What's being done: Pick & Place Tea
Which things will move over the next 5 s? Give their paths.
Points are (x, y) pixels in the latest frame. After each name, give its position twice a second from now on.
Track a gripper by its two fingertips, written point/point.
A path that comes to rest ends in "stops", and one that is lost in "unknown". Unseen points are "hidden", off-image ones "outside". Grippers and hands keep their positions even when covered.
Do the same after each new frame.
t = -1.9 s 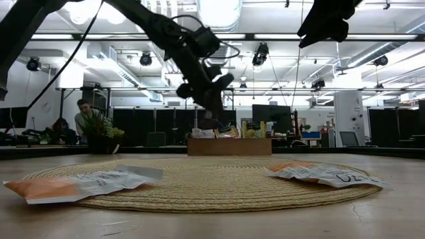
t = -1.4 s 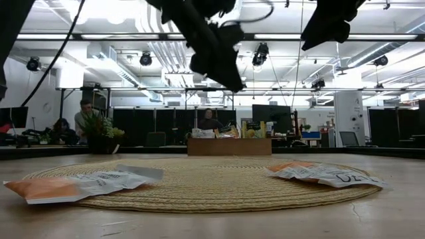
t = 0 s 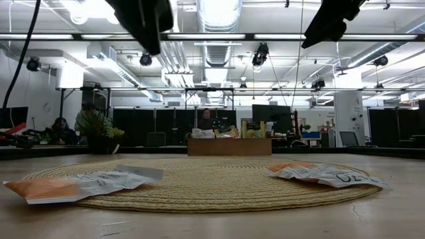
white and orange tea packet: (84, 185) (84, 185) (84, 185) (84, 185) (85, 183) (88, 182) (90, 180) (71, 177) (138, 146) (187, 126) (198, 124)
white and orange tea packet: (325, 175) (325, 175) (325, 175) (325, 175) (324, 175) (322, 175) (320, 175) (312, 178) stops
round woven placemat: (203, 185) (203, 185) (203, 185) (203, 185) (200, 185) (197, 185) (194, 185) (182, 188) stops
robot's left gripper: (151, 39)/(135, 16) (118, 85)/(75, 59) (128, 116)/(83, 100) (132, 135)/(92, 125) (142, 142)/(105, 133) (137, 145)/(95, 136) (126, 169)/(88, 167) (103, 167)/(103, 167) (150, 122)/(150, 122) (193, 110)/(193, 110) (204, 105)/(204, 105)

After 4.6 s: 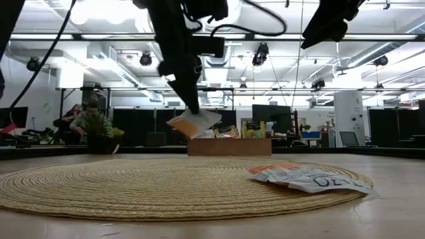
white and orange tea packet: (195, 123) (198, 125) (202, 127) (205, 125) (204, 126) (204, 128) (205, 130) (203, 131) (207, 125) (203, 120) (203, 121)
robot's left gripper: (195, 108)/(195, 108) (203, 106)/(203, 106) (200, 112)/(200, 112) (200, 114)/(200, 114) (197, 120)/(197, 120) (198, 119)/(198, 119) (197, 120)/(200, 121) (200, 120)/(203, 121) (205, 115)/(205, 115) (204, 107)/(204, 107) (203, 110)/(203, 110)

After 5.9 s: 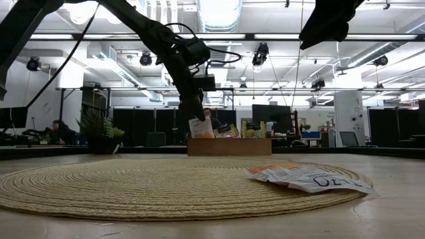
robot's left gripper: (204, 119)/(204, 119) (206, 111)/(206, 114) (210, 112)/(210, 113) (205, 126)/(205, 126) (203, 135)/(203, 135) (202, 134)/(202, 134) (208, 121)/(208, 121) (218, 91)/(218, 91) (220, 45)/(220, 45) (197, 23)/(197, 23) outside
robot's right gripper: (300, 40)/(302, 48) (300, 40)/(302, 48) (300, 40)/(302, 48) (300, 40)/(302, 48) (299, 40)/(302, 48) (299, 40)/(301, 48) (299, 40)/(301, 48) (304, 37)/(304, 46) (321, 15)/(314, 31) (332, 14)/(322, 39) (317, 43)/(328, 67)

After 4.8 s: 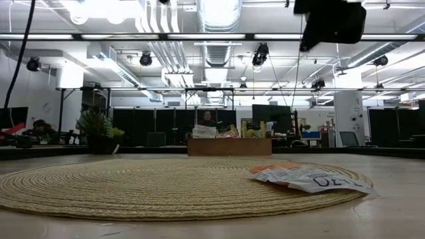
white and orange tea packet: (309, 179) (309, 179) (309, 179) (303, 174) (294, 168) (286, 170) (284, 170) (284, 170) (284, 170) (290, 170) (296, 171)
robot's right gripper: (300, 13)/(305, 44) (297, 51)/(329, 81) (308, 148)/(352, 151) (308, 193)/(355, 188) (331, 189)/(335, 189) (294, 88)/(294, 88) (266, 39)/(268, 40) (284, 70)/(326, 75) (290, 123)/(339, 122) (284, 154)/(335, 154) (301, 168)/(349, 165)

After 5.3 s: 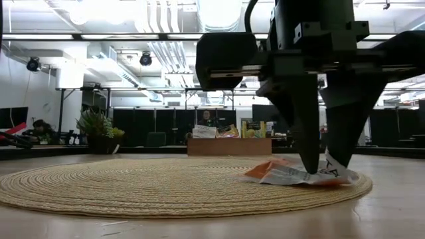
white and orange tea packet: (300, 171) (289, 157) (275, 138) (250, 104) (225, 69) (228, 82) (228, 93) (223, 100) (216, 107) (210, 111) (207, 118)
robot's right gripper: (314, 168)/(335, 166) (324, 170)/(325, 170) (299, 111)/(299, 111) (271, 62)/(271, 62) (243, 54)/(243, 54) (233, 67)/(233, 67) (231, 83)/(231, 83) (227, 88)/(227, 88) (217, 97)/(217, 97) (212, 104)/(212, 104) (213, 108)/(213, 108)

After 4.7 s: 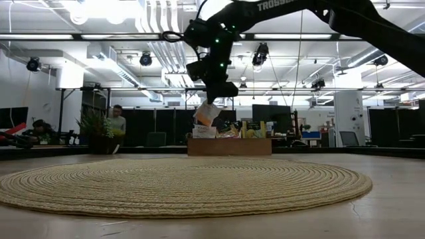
white and orange tea packet: (207, 113) (207, 122) (209, 126) (209, 126) (209, 126) (211, 127) (209, 128) stops
robot's right gripper: (210, 103)/(210, 103) (211, 111)/(211, 111) (211, 116)/(211, 116) (210, 116)/(210, 116) (211, 116)/(211, 116) (214, 117)/(214, 116) (212, 119)/(211, 114) (207, 109)/(208, 105) (204, 112)/(204, 112) (210, 96)/(210, 96) (224, 41)/(224, 41)

